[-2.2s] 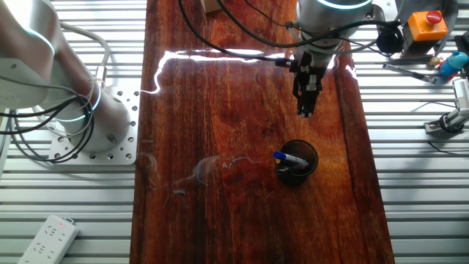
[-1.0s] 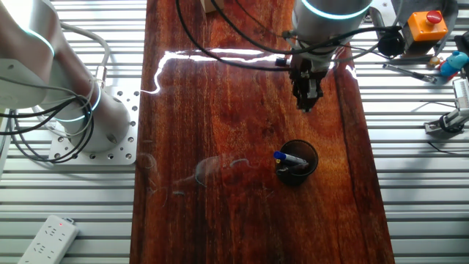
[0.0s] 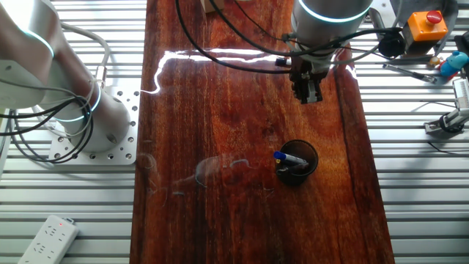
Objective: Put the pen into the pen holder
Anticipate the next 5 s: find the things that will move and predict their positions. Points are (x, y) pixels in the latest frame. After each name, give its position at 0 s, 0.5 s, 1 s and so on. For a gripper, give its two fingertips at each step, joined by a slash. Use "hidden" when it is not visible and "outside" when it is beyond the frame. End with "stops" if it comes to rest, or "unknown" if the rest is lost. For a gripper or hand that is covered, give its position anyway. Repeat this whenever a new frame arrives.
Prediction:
gripper: (299, 96)/(299, 96) (299, 96)/(299, 96) (299, 91)/(301, 98) (310, 84)/(312, 92) (321, 78)/(322, 85) (325, 75)/(327, 82) (331, 70)/(332, 77) (335, 67)/(336, 74) (334, 68)/(336, 74) (334, 68)/(336, 74) (336, 71)/(336, 71)

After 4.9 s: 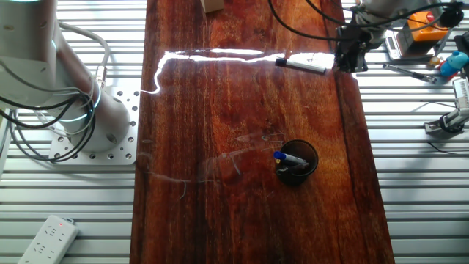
gripper: (336, 71)/(336, 71) (335, 71)/(335, 71) (333, 71)/(333, 71) (312, 62)/(313, 64) (303, 44)/(304, 50) (301, 43)/(302, 49) (301, 45)/(302, 51) (301, 48)/(301, 54) (300, 54)/(299, 60) (300, 56)/(298, 63) (298, 58)/(297, 64)

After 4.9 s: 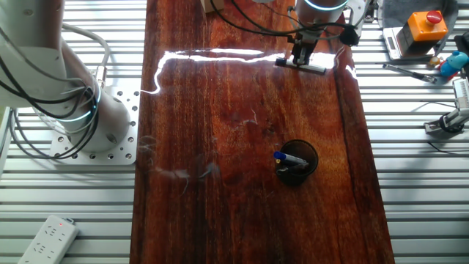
white marker with black cap: (300, 66) (301, 65) (302, 63) (304, 59) (308, 49) (304, 48) (288, 65) (284, 78) (283, 84) (285, 84) (287, 84)
gripper: (299, 57)/(298, 63) (297, 58)/(296, 64) (297, 59)/(297, 64) (298, 58)/(299, 62) (302, 48)/(302, 52) (298, 50)/(299, 55) (283, 66)/(285, 70) (278, 84)/(280, 89) stops

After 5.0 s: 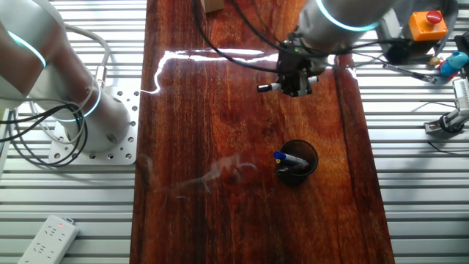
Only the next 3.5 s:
white marker with black cap: (287, 84) (281, 99) (274, 113) (273, 133) (278, 143) (283, 156) (287, 163) (293, 165)
gripper: (280, 84)/(281, 89) (280, 86)/(281, 91) (273, 109)/(274, 114) (271, 135)/(272, 140) (274, 144)/(276, 149) (279, 158)/(280, 163) (282, 163)/(283, 168) (290, 162)/(292, 169)

